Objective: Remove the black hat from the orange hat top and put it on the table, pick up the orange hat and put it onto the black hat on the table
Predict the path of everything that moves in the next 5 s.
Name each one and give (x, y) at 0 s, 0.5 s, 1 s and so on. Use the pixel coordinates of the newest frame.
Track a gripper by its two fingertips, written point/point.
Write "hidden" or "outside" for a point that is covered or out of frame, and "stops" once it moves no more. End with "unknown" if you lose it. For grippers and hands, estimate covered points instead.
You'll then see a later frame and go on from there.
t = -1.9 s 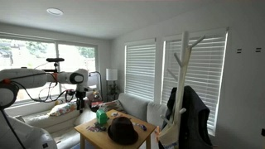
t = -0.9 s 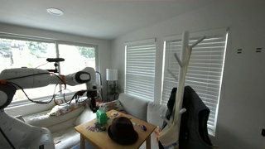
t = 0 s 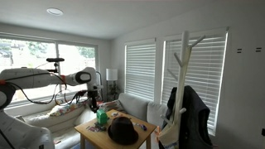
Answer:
black hat: (123, 131) (123, 131) (123, 131) (123, 131) (123, 131) (123, 131) (123, 131) (123, 130) (122, 130) (120, 128) (122, 121)
gripper: (96, 113)/(95, 111) (103, 120)/(104, 116) (110, 125)/(111, 119) (116, 126)/(116, 120) (117, 127)/(118, 121) (118, 125)/(119, 120) (118, 124)/(119, 120) (118, 123)/(118, 123) (118, 122)/(118, 121) (116, 119)/(116, 119) (118, 112)/(118, 112)

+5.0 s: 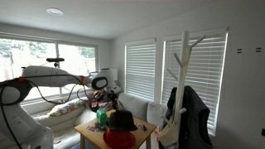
black hat: (122, 121) (124, 117) (126, 112) (125, 114) (124, 118) (123, 121) stops
gripper: (118, 112)/(118, 112) (121, 105)/(121, 105) (123, 105)/(123, 104) (122, 108)/(122, 107) (122, 110)/(122, 107) (117, 113)/(116, 107) (116, 117)/(114, 111) (117, 118)/(114, 112) (120, 126)/(114, 119) (120, 132)/(113, 125) (121, 136)/(115, 129)

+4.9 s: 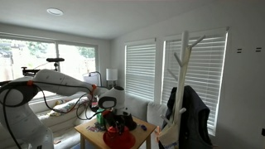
orange hat: (119, 136) (119, 136) (120, 137) (121, 135) (123, 125) (125, 114) (125, 109) (123, 108) (121, 111) (121, 113) (122, 114)
gripper: (120, 136)/(115, 129) (122, 137)/(118, 130) (121, 136)/(119, 133) (121, 132)/(120, 132) (121, 120)/(121, 120) (124, 108)/(123, 108) (124, 105)/(124, 105) (123, 105)/(122, 104) (121, 107)/(121, 107) (121, 109)/(121, 109) (121, 112)/(121, 111)

